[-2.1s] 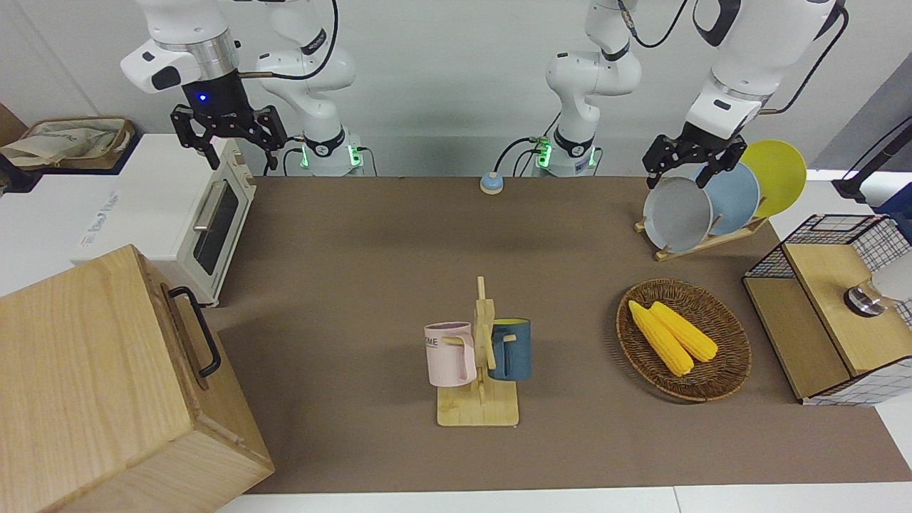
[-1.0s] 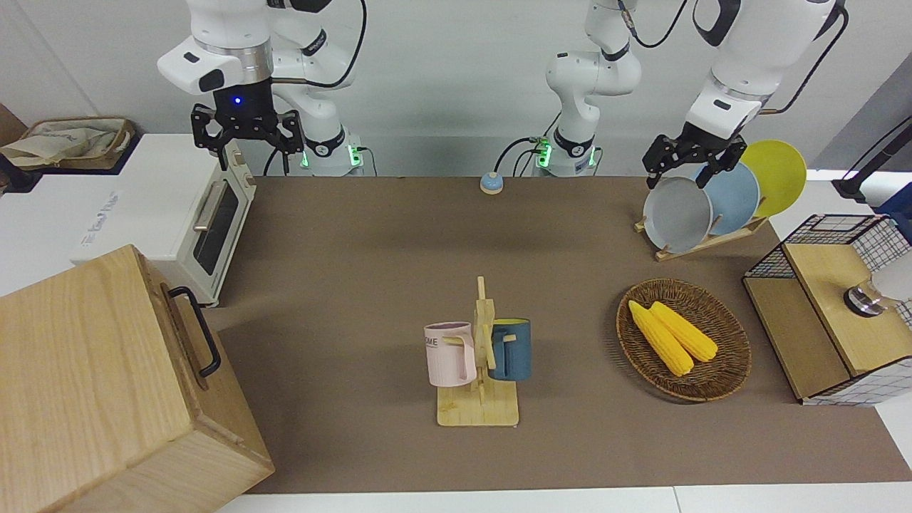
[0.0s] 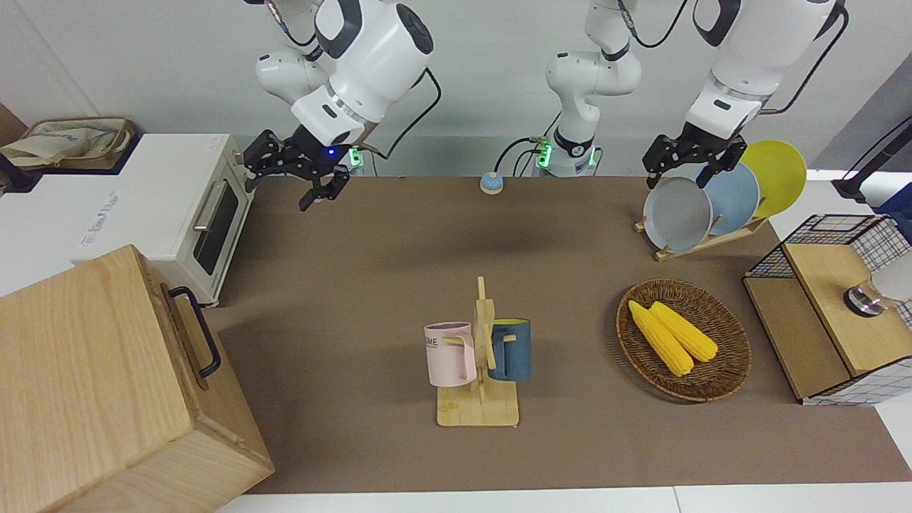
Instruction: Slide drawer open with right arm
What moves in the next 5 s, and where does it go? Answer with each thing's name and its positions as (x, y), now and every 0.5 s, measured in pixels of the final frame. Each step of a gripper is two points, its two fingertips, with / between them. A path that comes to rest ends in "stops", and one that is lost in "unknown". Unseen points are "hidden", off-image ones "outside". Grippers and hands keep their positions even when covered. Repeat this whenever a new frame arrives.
left gripper: (248, 191)/(302, 209) (257, 204)/(301, 226) (265, 217)/(299, 243) (272, 230)/(297, 259) (254, 244)/(279, 272) (235, 257)/(262, 286) (220, 265)/(250, 294) (195, 284)/(225, 311) (188, 293)/(212, 315) (187, 299)/(203, 316) (185, 306)/(194, 316)

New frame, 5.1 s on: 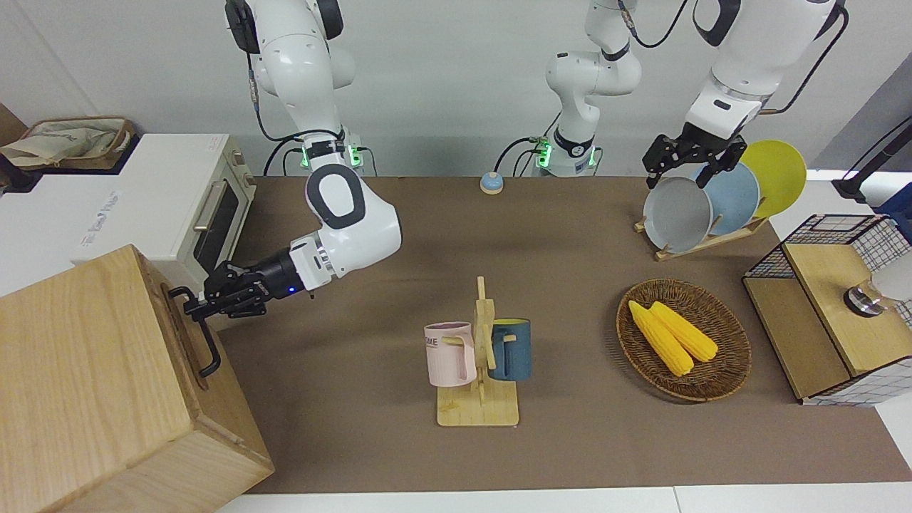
wooden drawer with black handle: (104, 390) (104, 390) (115, 385) (142, 372) (170, 358) (196, 345) (223, 333) (239, 324) (249, 319) (257, 315) (258, 313)
small green packet: hidden hidden hidden hidden hidden (223, 313) (250, 299) (267, 291) (278, 286) (287, 282) (288, 281)
left gripper: (185, 306)/(192, 316) (185, 306)/(192, 316) (196, 303)/(204, 313) (223, 290)/(230, 300) (251, 276)/(260, 285) (277, 263)/(285, 273) (304, 250)/(312, 260) (320, 242)/(328, 253) (329, 237)/(338, 247) (338, 233)/(345, 244) (339, 231)/(348, 244)

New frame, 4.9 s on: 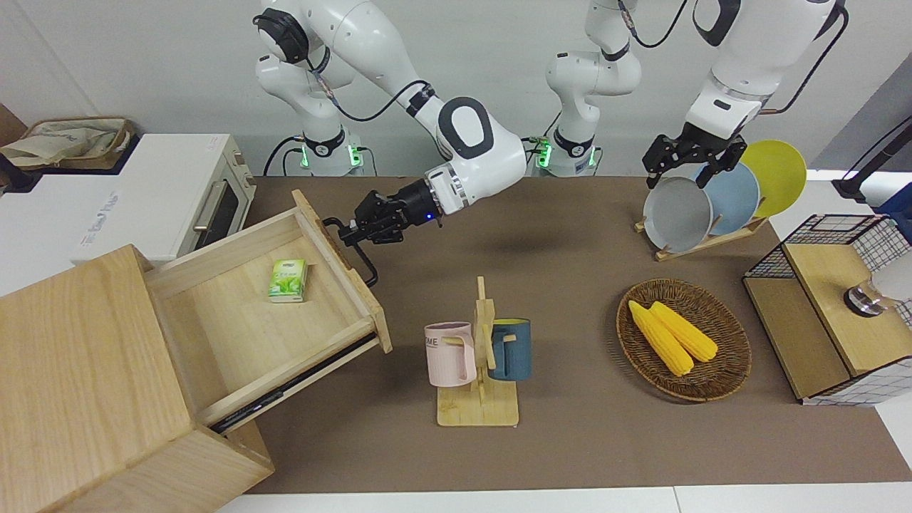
left gripper: (339, 232)/(346, 244) (341, 222)/(356, 244) (342, 212)/(365, 244) (347, 202)/(378, 230) (352, 192)/(390, 217) (337, 179)/(384, 199) (297, 168)/(352, 179) (258, 163)/(318, 166) (237, 169)/(296, 169) (227, 173)/(284, 173) (229, 175)/(285, 174)

